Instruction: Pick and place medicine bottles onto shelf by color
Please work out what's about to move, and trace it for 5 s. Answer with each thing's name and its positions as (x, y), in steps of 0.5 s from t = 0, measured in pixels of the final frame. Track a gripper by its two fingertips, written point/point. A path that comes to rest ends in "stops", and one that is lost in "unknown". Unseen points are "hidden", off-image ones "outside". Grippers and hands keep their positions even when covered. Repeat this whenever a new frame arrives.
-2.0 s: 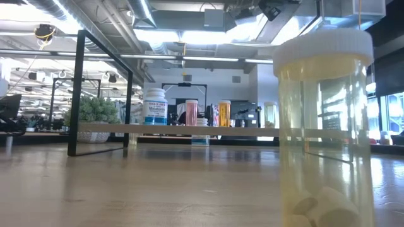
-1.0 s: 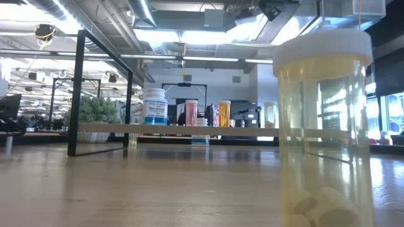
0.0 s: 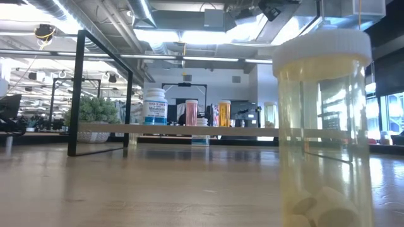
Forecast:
white melatonin bottle: hidden hidden hidden hidden hidden hidden hidden hidden (117, 11) (146, 52) (152, 78)
robot's left gripper: outside outside outside outside outside outside outside outside (120, 7)/outside (150, 44)/(153, 37) (158, 70)/(160, 65)
robot's right gripper: outside/(265, 2) outside/(265, 2) outside/(265, 2) outside/(265, 2) outside/(265, 2) outside outside stops

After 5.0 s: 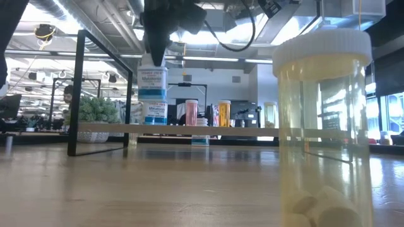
white melatonin bottle: (152, 78) (144, 93) (143, 102) stops
robot's left gripper: (158, 70)/(160, 65) (153, 84)/(154, 80) (150, 93)/(151, 91) (150, 94)/(151, 91) (151, 94)/(152, 91) (151, 95)/(153, 92) (151, 97)/(154, 95) (152, 82)/(155, 78) (135, 40)/(139, 33) outside outside

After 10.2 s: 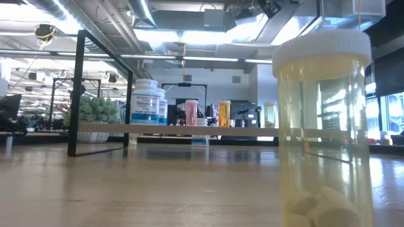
pink pill bottle: hidden hidden hidden hidden hidden (186, 18) (188, 57) (190, 76) (190, 87) (189, 99) (189, 110)
robot's left gripper: outside outside outside outside outside (182, 13)/(182, 6) (187, 51)/(188, 46) (190, 70)/(191, 67) (185, 83)/(186, 81) (185, 95)/(186, 94) (188, 101)/(190, 100)
robot's right gripper: outside outside outside outside outside (271, 2)/(262, 14) (270, 21)/(264, 29) (269, 22)/(264, 30) (269, 21)/(263, 29) (269, 21)/(263, 29) (267, 25)/(263, 32)

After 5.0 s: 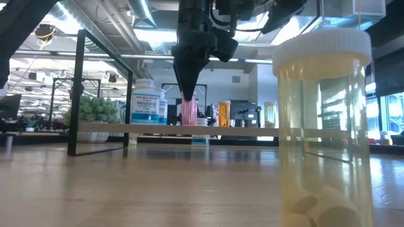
robot's left gripper: (188, 101)/(190, 100) (189, 101)/(190, 100) (189, 101)/(191, 100) (189, 100)/(192, 98) (188, 87)/(192, 84) (182, 72)/(185, 68) (172, 49)/(177, 44) (160, 19)/(166, 12) (155, 5)/outside stops
robot's right gripper: (267, 25)/(263, 32) (267, 26)/(263, 33) (267, 26)/(263, 33) (267, 26)/(263, 33) (267, 26)/(263, 33) (266, 25)/(262, 32) (266, 25)/(262, 32) (265, 25)/(261, 31) (265, 17)/(261, 26) (290, 54)/(294, 59) (299, 88)/(308, 90)

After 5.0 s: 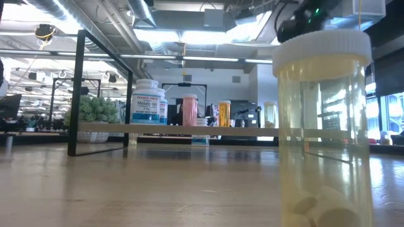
orange pill bottle: (307, 141) (307, 141) (307, 141) (307, 141) (307, 141) (307, 141) (307, 141) (306, 139) (304, 132) hidden (268, 76)
robot's right gripper: (299, 88)/(308, 90) (295, 109)/(304, 110) (295, 119)/(303, 119) (296, 126)/(304, 126) (294, 131)/(302, 130) (296, 131)/(301, 130) (296, 130)/(301, 130) (297, 130)/(301, 130) (295, 120)/(299, 120) (283, 90)/(286, 91) (263, 61)/(265, 63)

